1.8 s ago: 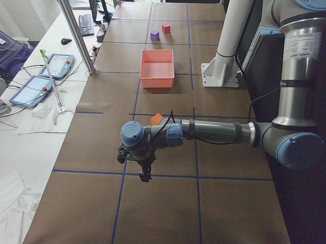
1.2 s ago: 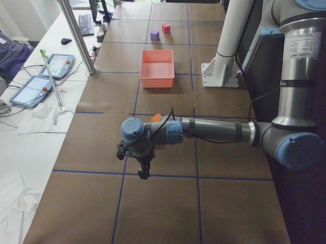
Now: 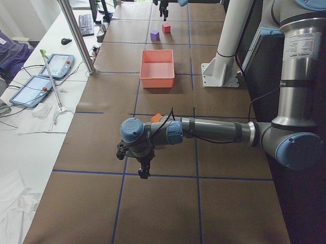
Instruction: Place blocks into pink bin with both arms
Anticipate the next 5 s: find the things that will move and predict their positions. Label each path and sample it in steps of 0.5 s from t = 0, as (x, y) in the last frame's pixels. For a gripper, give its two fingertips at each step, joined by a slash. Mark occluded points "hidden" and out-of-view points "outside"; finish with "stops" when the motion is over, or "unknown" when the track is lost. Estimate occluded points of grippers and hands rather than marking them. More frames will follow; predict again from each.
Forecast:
red block: (166, 28) (166, 28) (166, 28) (166, 29) (165, 29) (165, 31) (165, 33) (165, 40) (167, 50) (165, 55) (164, 60)
robot's left gripper: (149, 175)/(153, 157) (149, 175)/(153, 157) (148, 175)/(153, 157) (148, 174)/(153, 157) (148, 174)/(153, 156) (148, 174)/(153, 156) (148, 174)/(153, 156) (148, 174)/(153, 156) (148, 173)/(152, 156) (147, 173)/(152, 155) (142, 169)/(148, 152)
robot's right gripper: (166, 22)/(162, 18) (167, 25)/(163, 21) (169, 29)/(165, 25) (168, 31)/(165, 27) (167, 30)/(164, 27) (165, 24)/(163, 21) (164, 33)/(163, 29) (166, 47)/(165, 43) (167, 55)/(167, 50) (166, 55)/(166, 50) (162, 52)/(162, 45)

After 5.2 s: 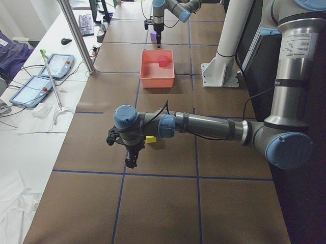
yellow block: (151, 136) (151, 136) (151, 136) (151, 136) (151, 136) (151, 136) (151, 135) (150, 135) (145, 125) (137, 108) (143, 93)
robot's left gripper: (136, 165)/(143, 149) (130, 158)/(138, 142) (141, 153)/(144, 138) (147, 147)/(147, 133) (150, 142)/(150, 129) (151, 141)/(151, 128) (153, 143)/(153, 131) (153, 143)/(153, 132) (148, 135)/(148, 127) (140, 115)/(140, 107) (141, 95)/(142, 89)
robot's right gripper: (160, 49)/(160, 42) (155, 37)/(154, 31) (154, 23)/(151, 18) (157, 10)/(153, 5) (161, 4)/outside stops

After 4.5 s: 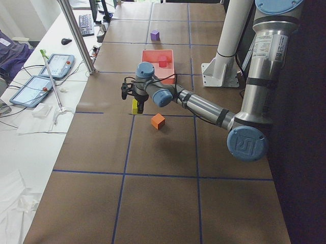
yellow block: (137, 107) (143, 92) (149, 77) (155, 62) (155, 66) (156, 71) (156, 74) stops
robot's left gripper: (139, 114)/(140, 106) (142, 94)/(142, 88) (154, 77)/(153, 72) (157, 68)/(157, 62) (159, 68)/(158, 60) (159, 68)/(158, 60) (159, 70)/(158, 62) (159, 70)/(158, 62) stops
robot's right gripper: (163, 4)/outside (163, 4)/outside (162, 4)/outside (162, 4)/outside (161, 7)/(156, 3) (160, 22)/(153, 18) (159, 30)/(152, 27) (160, 34)/(153, 31) (161, 36)/(153, 34) (159, 37)/(154, 36) (157, 37)/(154, 35)

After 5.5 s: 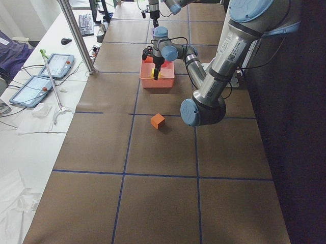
orange block: (158, 121) (158, 121) (158, 121) (158, 121) (158, 121) (158, 121) (158, 121) (158, 121) (158, 120) (157, 114) (152, 96)
robot's left gripper: (156, 80)/(159, 72) (149, 91)/(155, 82) (148, 96)/(154, 87) (150, 104)/(158, 95) (152, 113)/(161, 105) (152, 120)/(161, 111) (154, 122)/(162, 114) (155, 125)/(164, 116) (155, 125)/(163, 117) (154, 121)/(160, 115) (148, 101)/(153, 95)
robot's right gripper: (158, 37)/(157, 34) (161, 46)/(162, 42) (159, 54)/(161, 49) (160, 53)/(160, 47) (161, 51)/(161, 45) (161, 51)/(161, 45) (161, 51)/(161, 45) (161, 51)/(161, 45) (161, 51)/(161, 45) (162, 50)/(161, 44) (163, 48)/(163, 42)

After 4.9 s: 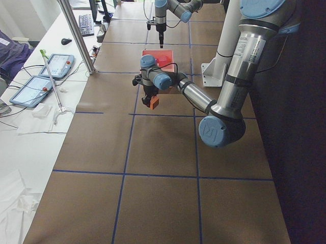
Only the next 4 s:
orange block: (152, 102) (152, 78) (158, 68) (163, 63) (164, 67) stops
robot's left gripper: (149, 108)/(154, 102) (150, 84)/(152, 78) (158, 67)/(158, 62) (162, 63)/(162, 57) (159, 71)/(161, 63) (144, 91)/(150, 83) (130, 121)/(139, 110) (139, 157)/(146, 142) (155, 175)/(159, 157)
robot's right gripper: (162, 49)/(162, 43) (163, 45)/(162, 39) (163, 41)/(161, 35) (164, 41)/(161, 35) (164, 37)/(161, 32) (164, 26)/(160, 21) (164, 12)/(159, 8) (168, 2)/outside (169, 0)/outside

